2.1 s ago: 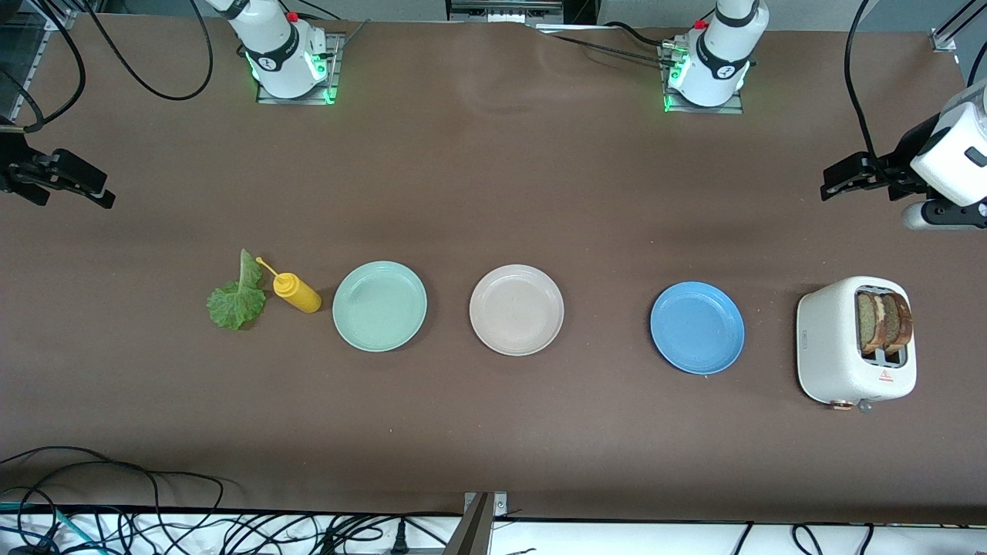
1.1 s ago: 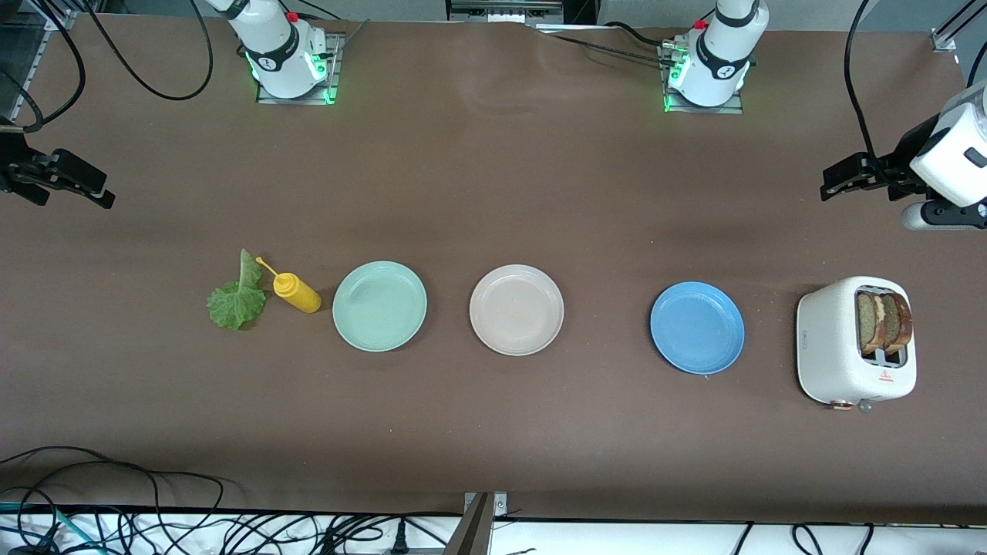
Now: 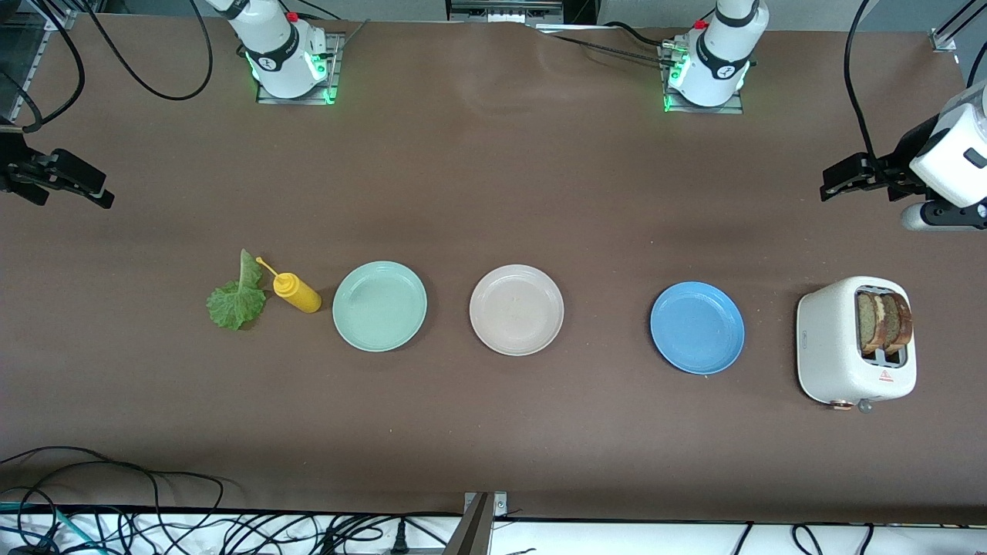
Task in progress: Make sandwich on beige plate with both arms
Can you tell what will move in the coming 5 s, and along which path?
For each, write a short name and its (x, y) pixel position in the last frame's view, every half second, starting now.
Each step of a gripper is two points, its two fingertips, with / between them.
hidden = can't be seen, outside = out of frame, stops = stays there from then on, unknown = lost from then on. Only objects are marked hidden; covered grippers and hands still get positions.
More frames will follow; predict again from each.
robot's left gripper: (824, 194)/(886, 194) (823, 194)/(886, 194) (823, 195)/(885, 195) (823, 197)/(885, 197) (840, 225)/(901, 227) (859, 270)/(917, 272) (852, 302)/(906, 307) (855, 314)/(908, 320) (853, 318)/(904, 323) (852, 323)/(901, 328) (850, 327)/(895, 331)

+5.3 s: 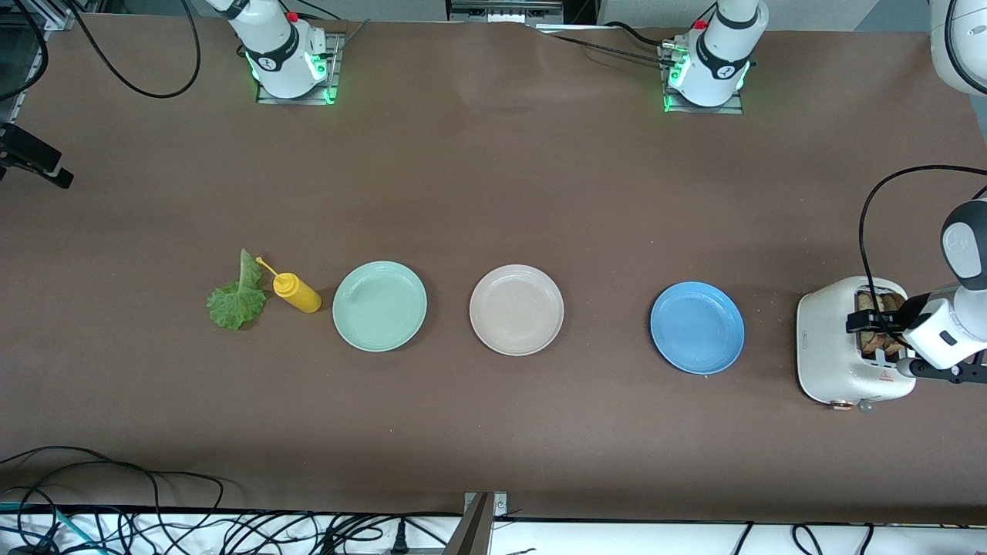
bread slice: (870, 322) (870, 322) (872, 322) (876, 322) (880, 322) (882, 324) (878, 328) (849, 327) (807, 327) (764, 327) (722, 326)
robot's left gripper: (849, 327)/(889, 331) (850, 327)/(871, 329) (863, 327)/(870, 328) (866, 326)/(871, 327) (882, 328)/(888, 329) (900, 325)/(905, 326) (897, 327)/(903, 327) (868, 325)/(873, 326) (832, 327)/(836, 328) (772, 328)/(775, 329) (742, 327)/(745, 327)

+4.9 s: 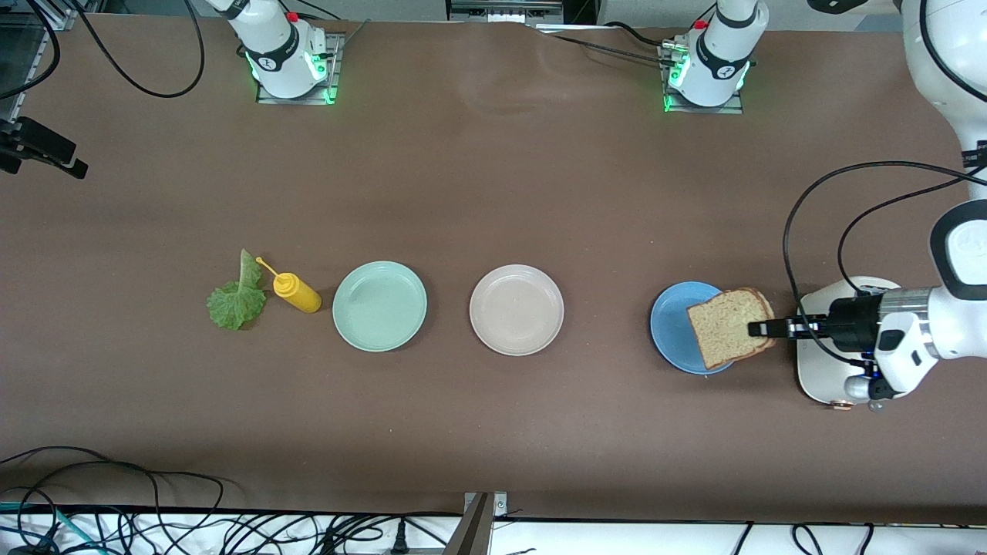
bread slice: (729, 327) (689, 324) (648, 321) (614, 318) (587, 322) (556, 329) (528, 325) (517, 317) (512, 311) stops
robot's left gripper: (749, 328)/(752, 328) (712, 326)/(714, 326) (669, 320)/(672, 320) (631, 321)/(634, 321) (601, 323)/(603, 323) (567, 331)/(570, 330) (537, 329)/(540, 328) (528, 315)/(531, 314) (525, 308)/(528, 307) (517, 306)/(519, 306) (515, 311)/(531, 307)

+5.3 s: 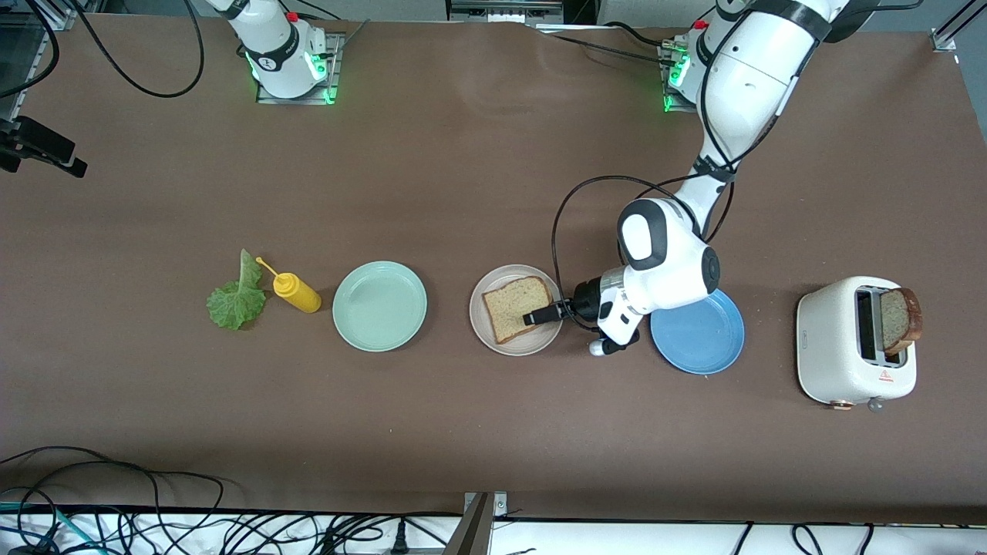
robot's left gripper: (524, 319)/(549, 312) (541, 330)/(568, 322) (558, 338)/(587, 331) (597, 330)/(631, 326) (647, 316)/(686, 315) (692, 299)/(736, 300) (716, 298)/(762, 298) (741, 297)/(790, 296) (752, 296)/(802, 294) (762, 292)/(814, 290) (766, 292)/(817, 290)
robot's right gripper: (19, 166)/(81, 171) (19, 166)/(81, 171) (20, 166)/(82, 171) (27, 167)/(89, 171) (49, 169)/(109, 173) (63, 175)/(123, 177) (62, 174)/(122, 176) (79, 184)/(137, 187) (136, 235)/(186, 237) (185, 264)/(228, 267) (210, 274)/(248, 282)

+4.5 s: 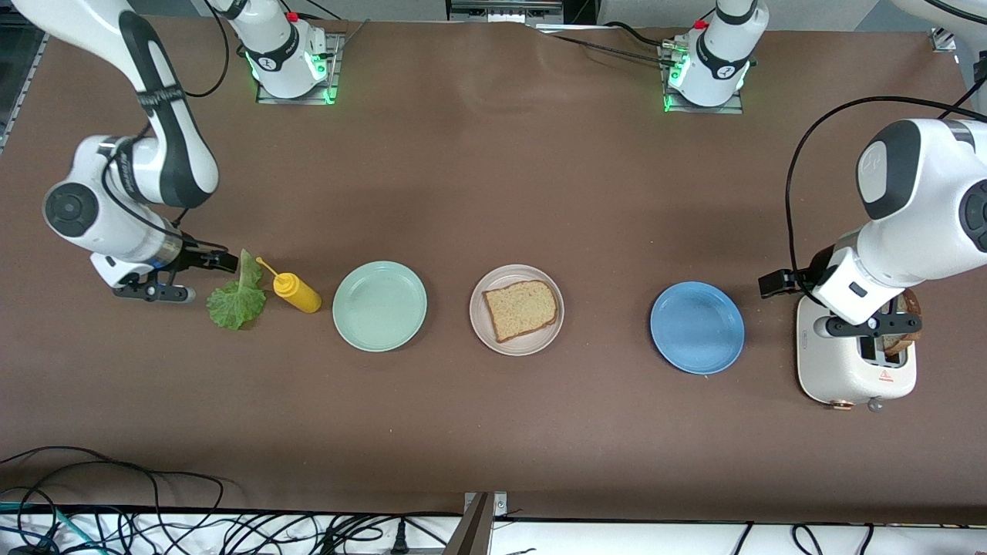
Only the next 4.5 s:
green lettuce leaf: (237, 296) (233, 298) (229, 301) (217, 303) (206, 306) (236, 308) (314, 310) (391, 313) (443, 317) (496, 321)
robot's right gripper: (187, 265)/(230, 269) (211, 274)/(249, 282) (225, 284)/(241, 288) (233, 287)/(234, 287) (218, 288)/(219, 288) (189, 284)/(191, 285) (265, 292)/(266, 293) (398, 297)/(399, 298) (474, 331)/(474, 332) (521, 324)/(522, 325)

